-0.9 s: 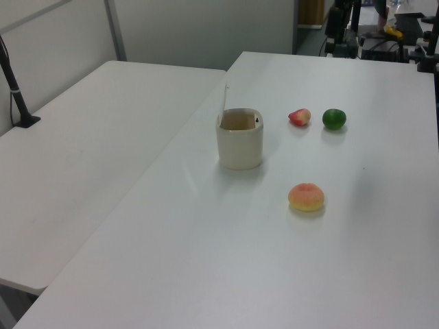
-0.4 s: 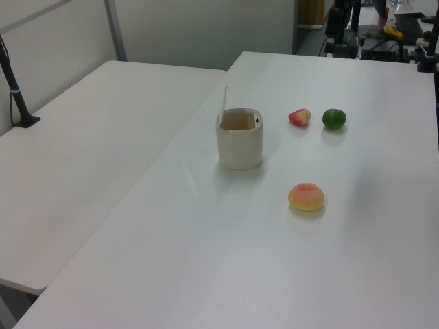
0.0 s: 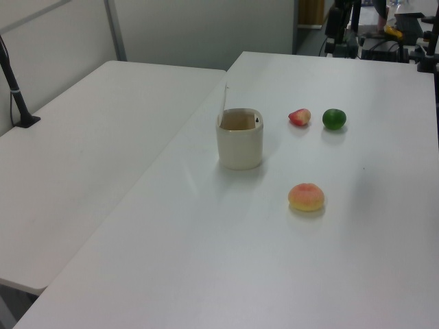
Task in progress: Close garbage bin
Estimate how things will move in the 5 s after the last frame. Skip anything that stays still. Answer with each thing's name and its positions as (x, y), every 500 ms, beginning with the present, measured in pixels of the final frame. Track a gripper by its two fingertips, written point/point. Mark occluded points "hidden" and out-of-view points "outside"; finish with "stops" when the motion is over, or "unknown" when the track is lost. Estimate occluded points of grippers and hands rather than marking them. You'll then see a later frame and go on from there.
cream garbage bin lid: (223, 105) (223, 105) (223, 105) (223, 105) (223, 105) (223, 105) (223, 105) (223, 105) (223, 105) (224, 105) (231, 109)
gripper: (337, 44)/(329, 53) (337, 46)/(329, 54) (330, 53)/(329, 54) (327, 57)/(327, 57) (310, 61)/(310, 61) (273, 59)/(273, 59) (237, 64)/(237, 64) (220, 73)/(220, 73) (216, 84)/(216, 84) (219, 89)/(219, 89) (237, 95)/(236, 95)

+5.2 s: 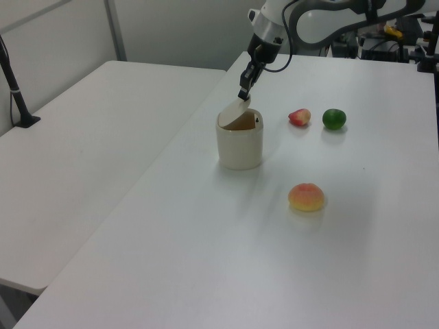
cream garbage bin lid: (235, 111) (237, 115) (239, 119) stops
gripper: (241, 97)/(241, 97) (248, 105)/(248, 105) (253, 114)/(253, 114) (255, 118)/(255, 118) (255, 117)/(255, 117) (259, 100)/(259, 100) (287, 66)/(286, 67) (321, 40)/(308, 44) (341, 36)/(328, 43) (339, 46)/(331, 55) (337, 46)/(328, 55)

